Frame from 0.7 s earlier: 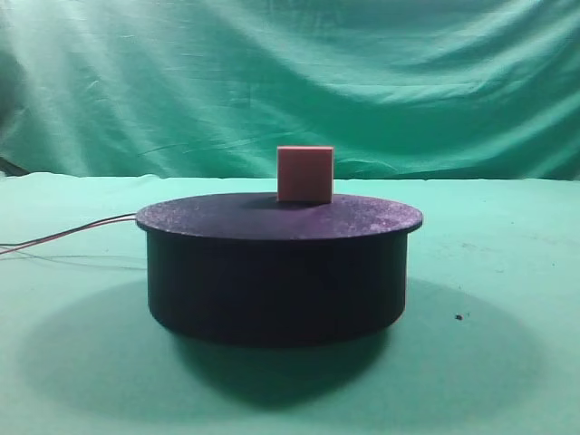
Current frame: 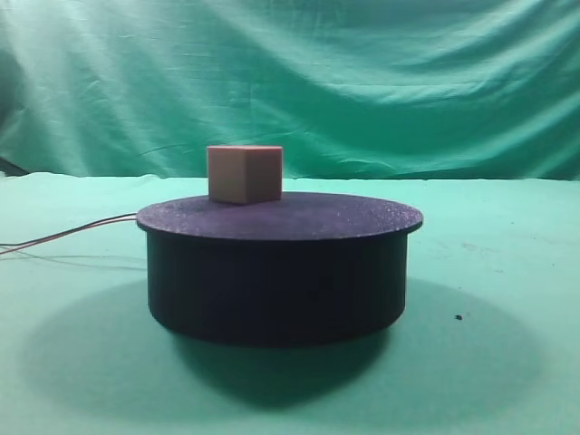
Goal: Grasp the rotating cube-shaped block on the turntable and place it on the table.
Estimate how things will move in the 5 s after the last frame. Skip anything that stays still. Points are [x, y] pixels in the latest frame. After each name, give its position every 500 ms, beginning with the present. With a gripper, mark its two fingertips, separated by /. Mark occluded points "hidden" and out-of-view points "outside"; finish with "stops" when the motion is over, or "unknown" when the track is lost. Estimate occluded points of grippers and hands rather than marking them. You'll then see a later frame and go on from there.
pink cube block: [245, 174] [231, 178] [217, 182] [238, 187] [291, 188] [349, 192] [414, 203] [479, 214] [530, 241] [540, 268] [540, 268]
black robot gripper: outside outside outside outside [468, 74]/[520, 92] [366, 82]/[459, 106] [412, 136]/[498, 145] [458, 190]/[537, 184] [485, 218]/[570, 200] outside outside

